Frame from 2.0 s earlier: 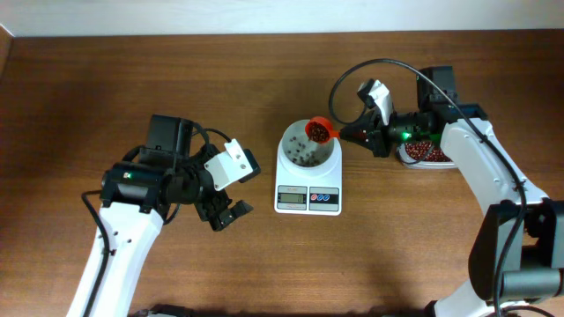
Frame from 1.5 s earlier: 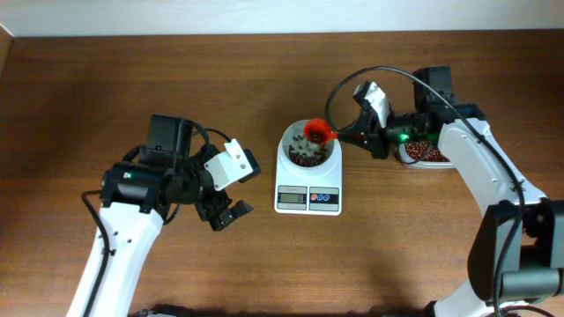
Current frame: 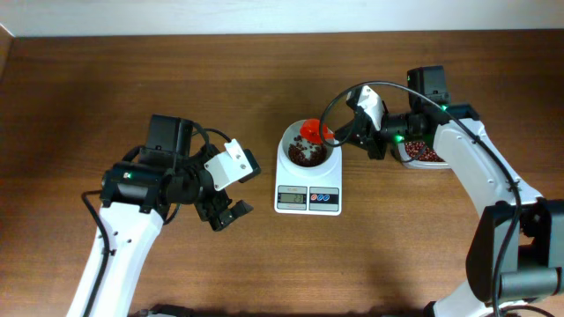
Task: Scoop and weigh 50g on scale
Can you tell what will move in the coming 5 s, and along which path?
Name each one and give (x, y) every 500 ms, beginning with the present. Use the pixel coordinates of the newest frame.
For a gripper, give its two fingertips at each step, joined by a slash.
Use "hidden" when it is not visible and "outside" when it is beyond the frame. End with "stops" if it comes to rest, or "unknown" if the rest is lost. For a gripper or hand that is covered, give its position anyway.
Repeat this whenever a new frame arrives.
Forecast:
red measuring scoop: (324, 134) (321, 141) (326, 133) (330, 125) (374, 130) (444, 144) (454, 146) (450, 151) (451, 155) (461, 156) (459, 152)
robot's right gripper: (336, 134)/(336, 134) (332, 141)/(332, 141) (334, 136)/(334, 135) (337, 128)/(337, 128) (412, 117)/(413, 117) (463, 143)/(463, 143) (459, 154)/(459, 154) (444, 153)/(444, 153) (439, 156)/(439, 156) (467, 161)/(467, 161) (467, 157)/(467, 158)

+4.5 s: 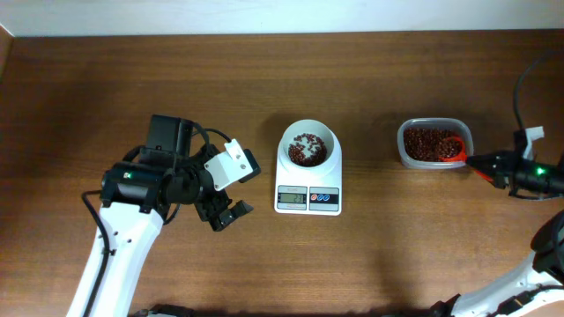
red measuring scoop: (461, 156) (459, 152) (458, 153) (459, 153) (455, 151) (405, 146) (352, 141) (342, 141) (342, 137) (339, 135) (333, 130)
robot's right gripper: (467, 161)/(467, 161) (467, 157)/(467, 158) (466, 159)/(466, 159) (466, 158)/(466, 158) (464, 157)/(464, 157) (419, 144)/(419, 144) (358, 147)/(358, 147) (354, 145)/(354, 145) (354, 142)/(354, 142) (348, 140)/(348, 140) (344, 133)/(344, 132)

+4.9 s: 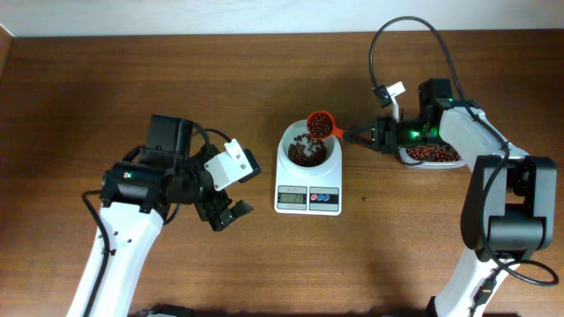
red measuring scoop: (333, 130) (334, 129) (330, 132) (329, 133) (329, 135) (330, 136) (327, 139) (324, 138) (328, 134) (325, 133) (319, 129)
robot's right gripper: (344, 134)/(344, 134) (345, 133)/(345, 133) (342, 134)/(342, 134) (340, 137)/(340, 137) (340, 139)/(340, 138) (340, 139)/(340, 138) (338, 141)/(338, 141) (335, 141)/(335, 141) (337, 137)/(337, 137) (334, 136)/(334, 136) (330, 132)/(330, 132)

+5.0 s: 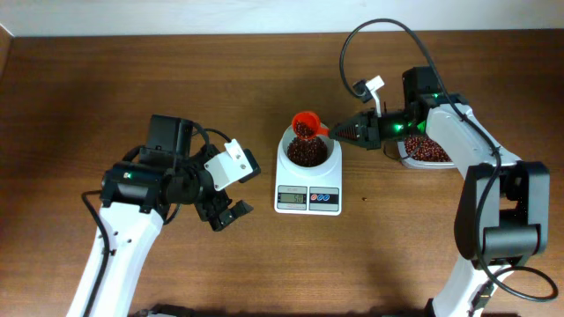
red measuring scoop: (319, 129) (358, 111) (444, 138) (450, 136) (457, 134) (438, 127) (424, 129) (417, 143) (440, 144) (455, 138) (462, 114)
robot's right gripper: (330, 132)/(330, 132) (370, 116)/(370, 116) (452, 145)/(451, 145) (468, 147)/(469, 147) (458, 136)/(458, 136) (448, 134)/(448, 134) (430, 131)/(430, 131) (414, 146)/(415, 146) (440, 146)/(441, 146) (455, 139)/(455, 139) (468, 123)/(469, 123)

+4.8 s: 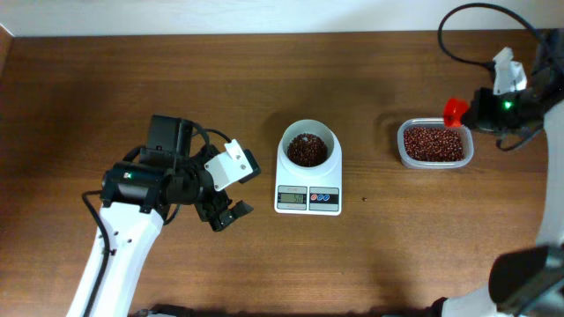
red measuring scoop: (462, 114) hidden hidden (467, 227) (436, 240) (435, 249) stops
robot's right gripper: (463, 120)/(463, 120) (454, 127)/(455, 127) (488, 153)/(488, 153) (454, 241)/(454, 241) (424, 234)/(436, 254) (432, 185)/(453, 206) (399, 206)/(426, 220) (415, 192)/(457, 189) (402, 191)/(443, 187) (403, 192)/(448, 189) (403, 193)/(448, 189)

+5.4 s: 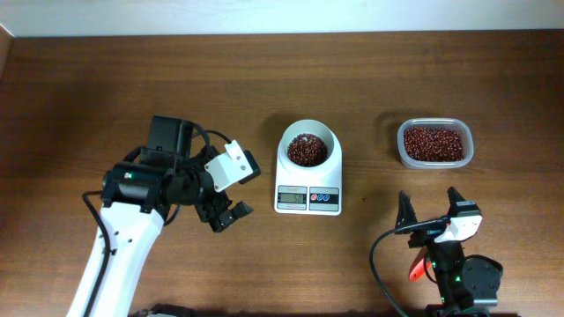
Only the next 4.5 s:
robot's left gripper: (227, 170)/(249, 210) (214, 204)/(238, 244) (191, 248)/(222, 298) (178, 261)/(216, 306) (168, 287)/outside (174, 232)/(220, 263) (173, 184)/(221, 197) (168, 189)/(216, 198) stops

